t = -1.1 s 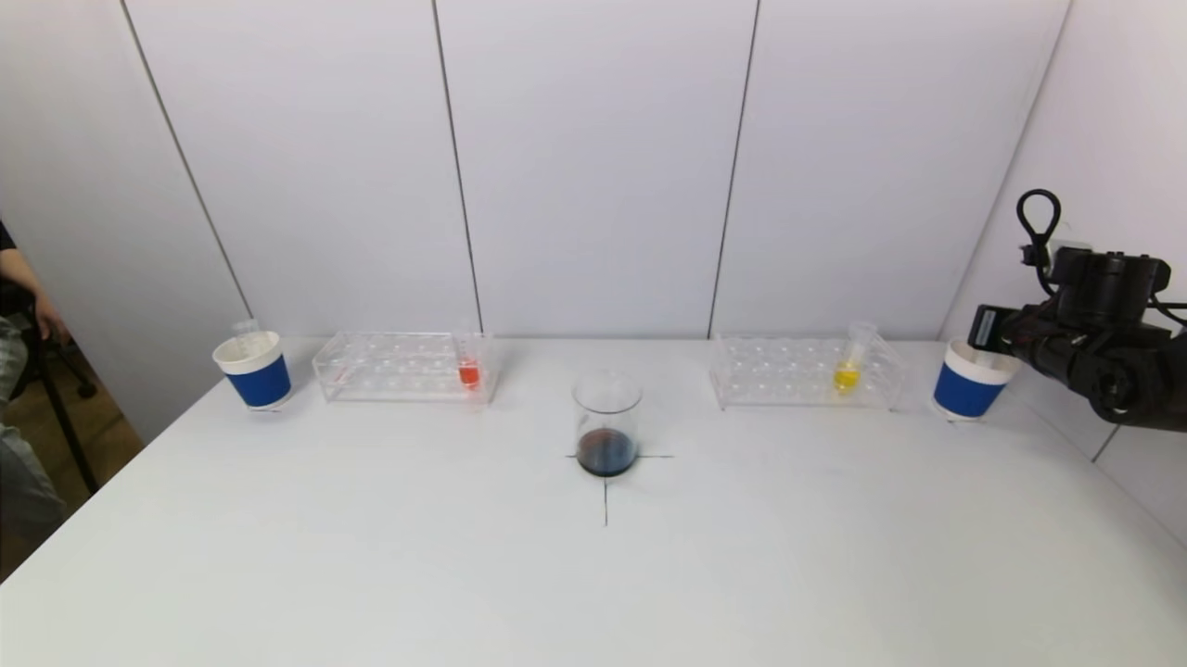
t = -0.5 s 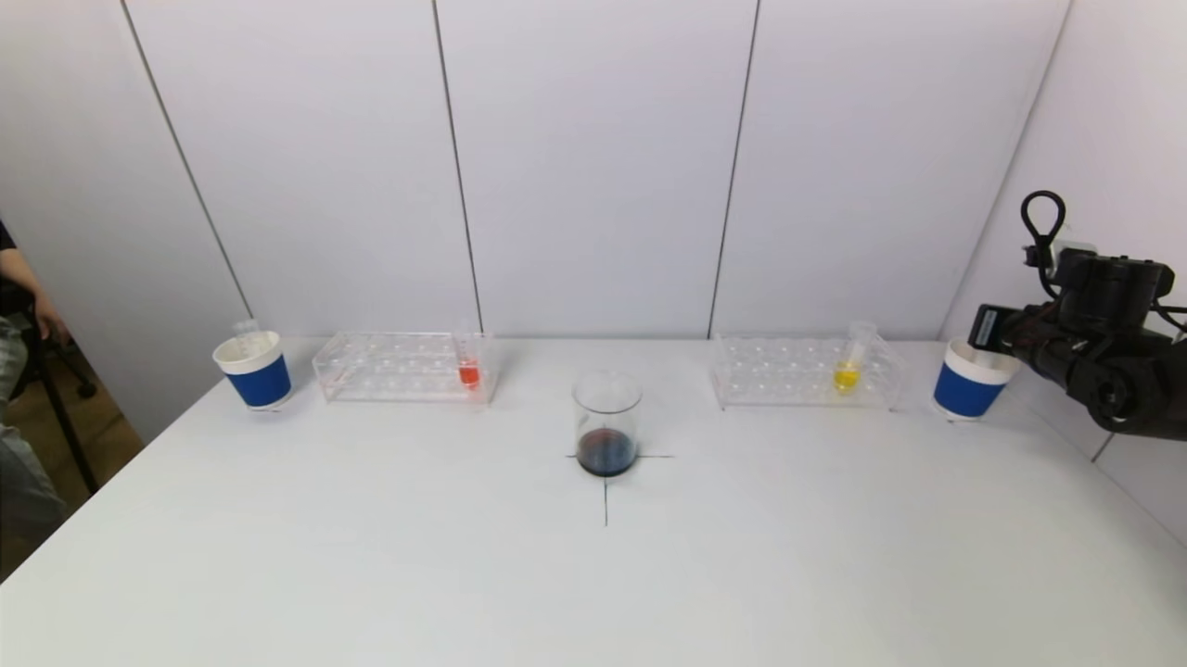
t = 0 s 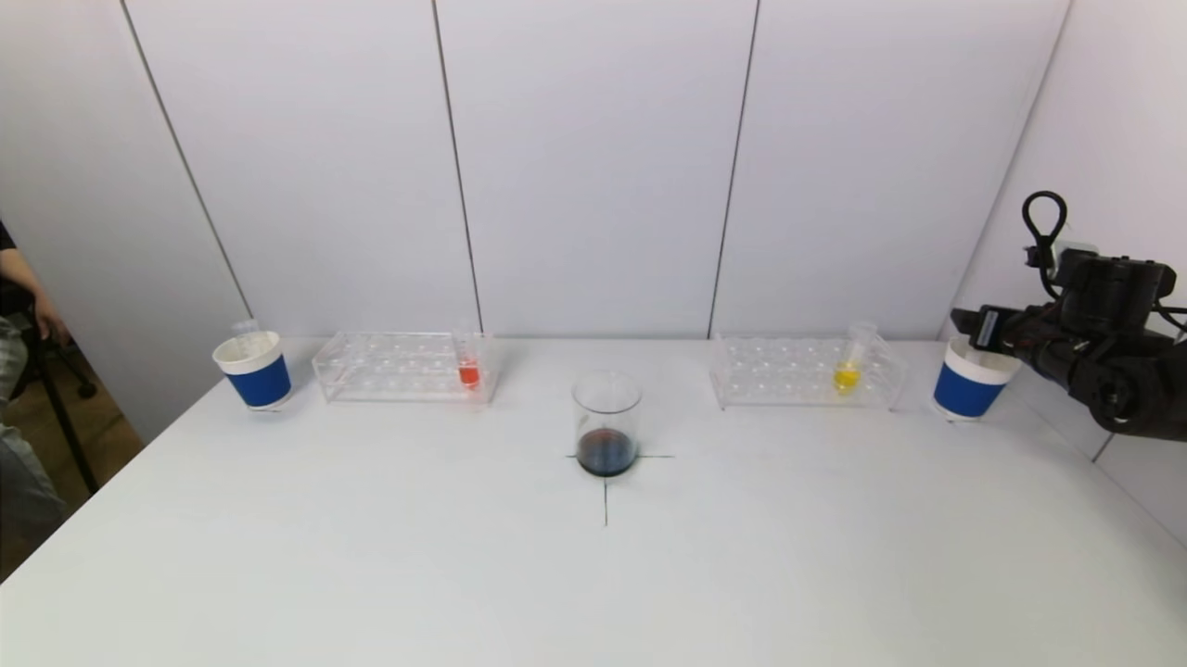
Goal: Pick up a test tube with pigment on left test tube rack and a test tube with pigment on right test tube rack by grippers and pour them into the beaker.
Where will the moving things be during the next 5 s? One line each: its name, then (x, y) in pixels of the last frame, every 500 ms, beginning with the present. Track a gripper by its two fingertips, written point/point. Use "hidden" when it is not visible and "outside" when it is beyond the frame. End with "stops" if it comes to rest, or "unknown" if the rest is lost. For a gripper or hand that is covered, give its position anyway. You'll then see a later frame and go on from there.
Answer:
robot's right gripper: (963, 304)/(1047, 320) (968, 274)/(1063, 289) (974, 298)/(1087, 308) (1112, 387)/outside outside outside outside outside outside stops

